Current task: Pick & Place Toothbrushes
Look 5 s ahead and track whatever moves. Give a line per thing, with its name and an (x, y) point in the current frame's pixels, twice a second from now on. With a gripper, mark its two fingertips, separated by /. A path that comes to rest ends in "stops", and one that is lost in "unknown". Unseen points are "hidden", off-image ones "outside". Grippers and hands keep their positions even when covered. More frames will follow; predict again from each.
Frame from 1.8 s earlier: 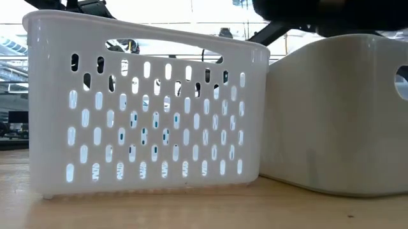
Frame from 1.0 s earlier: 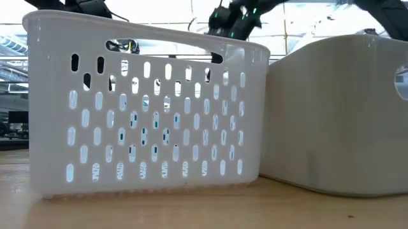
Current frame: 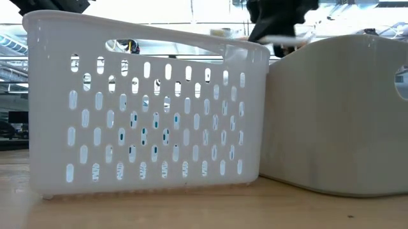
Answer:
wrapped toothbrush with yellowish bristles: (265, 39) (307, 33) (342, 36) (367, 56) (392, 76) hidden hidden hidden hidden hidden hidden
right gripper: (263, 40)/(269, 43) (303, 33)/(309, 37) (333, 37)/(339, 41) (350, 58)/(356, 60) (366, 78)/(373, 80) (348, 79)/(359, 82) (307, 68)/(326, 73) (258, 38)/(269, 50) (246, 8)/(248, 23) (268, 3)/(268, 15) (296, 9)/(294, 19)

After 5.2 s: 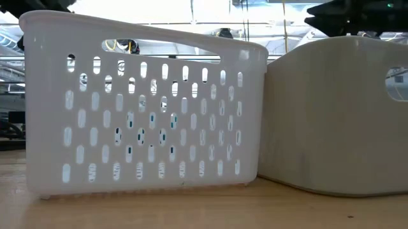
left gripper: outside (118, 86)/(102, 89) (131, 91)/(112, 94) (135, 99)/(118, 102) (136, 108)/(122, 110) (137, 116)/(127, 118) (135, 118)/(132, 119) (131, 105)/(127, 106) (133, 80)/(129, 81) (151, 55)/(147, 56) (169, 30)/(165, 31)
right gripper: (307, 11)/(304, 20) (316, 12)/(313, 21) stops

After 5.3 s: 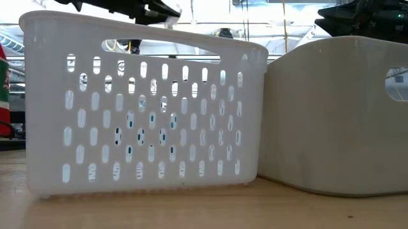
wrapped orange and white toothbrush: (170, 18) (191, 10) (228, 4) (240, 6) (240, 6) (240, 9) (239, 11) (240, 16) (240, 21) (249, 27) (278, 15)
left gripper: (180, 15)/(175, 17) (201, 4)/(194, 10) (231, 0)/(226, 1) (244, 0)/(240, 2) (244, 1)/(240, 1) (243, 3)/(239, 4) (242, 6)/(239, 8) (242, 6)/(238, 8) (240, 2)/(237, 12) (215, 7)/(198, 32) (194, 13)/(174, 30)
right gripper: (317, 12)/(314, 22) (307, 22)/(303, 32) (302, 3)/(293, 22) (280, 0)/(266, 13) (261, 0)/(247, 16) (251, 0)/(239, 13) (240, 0)/(235, 7) (231, 0)/(231, 2) (231, 1)/(231, 5) (238, 11)/(237, 17) (266, 1)/(267, 3)

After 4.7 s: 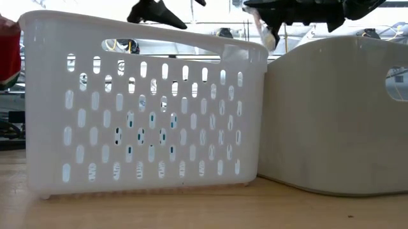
beige plastic bin: (338, 116) (338, 116) (338, 116) (339, 111) (340, 105) (341, 113) (342, 120) stops
wrapped orange and white toothbrush: (262, 29) (289, 6) hidden hidden (401, 70) (346, 71) (290, 71) (278, 75) (270, 78) hidden hidden
left gripper: (206, 6)/(187, 28) (186, 18)/(166, 31) (150, 38)/(137, 48) outside outside outside outside outside outside outside outside
right gripper: (244, 3)/(242, 8) (282, 0)/(284, 0) outside outside (344, 64)/(349, 69) (324, 68)/(329, 73) (303, 73)/(309, 76) (295, 82)/(317, 82) (291, 89)/(324, 86) (296, 85)/(331, 82) (338, 75)/(370, 71)

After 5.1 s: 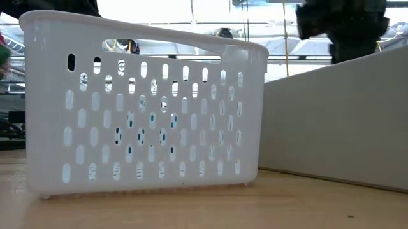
white perforated basket: (142, 106) (142, 106) (142, 106) (138, 106) (120, 106) stops
beige plastic bin: (342, 121) (342, 121) (342, 120) (339, 116) (329, 114) stops
left gripper: outside outside outside (120, 23)/(117, 48) (99, 11)/(107, 41) (93, 20)/(90, 41) (89, 25)/(80, 41) stops
right gripper: (347, 73)/(379, 69) (402, 76)/(407, 73) (400, 90)/(407, 87) (390, 97)/(407, 95) (382, 105)/(405, 105) outside outside outside outside outside outside

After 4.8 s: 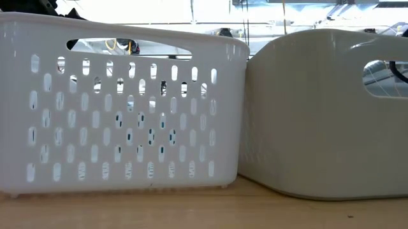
wrapped grey-white toothbrush: hidden hidden hidden hidden (248, 10) (193, 12) (164, 6) (164, 7) (164, 8) (149, 10) (129, 11)
left gripper: (89, 25)/(80, 41) (91, 24)/(80, 40) outside outside outside (153, 0)/(143, 0) (166, 0)/(156, 0) (166, 0)/(159, 0) (166, 0)/(161, 0) (153, 0)/(149, 1) (136, 0)/(131, 1)
right gripper: outside outside outside outside (245, 0)/(248, 0) (190, 0)/(193, 0) (163, 0)/(166, 0) (163, 0)/(166, 0) (163, 0)/(166, 0) (169, 0)/(167, 5) (178, 0)/(168, 11)

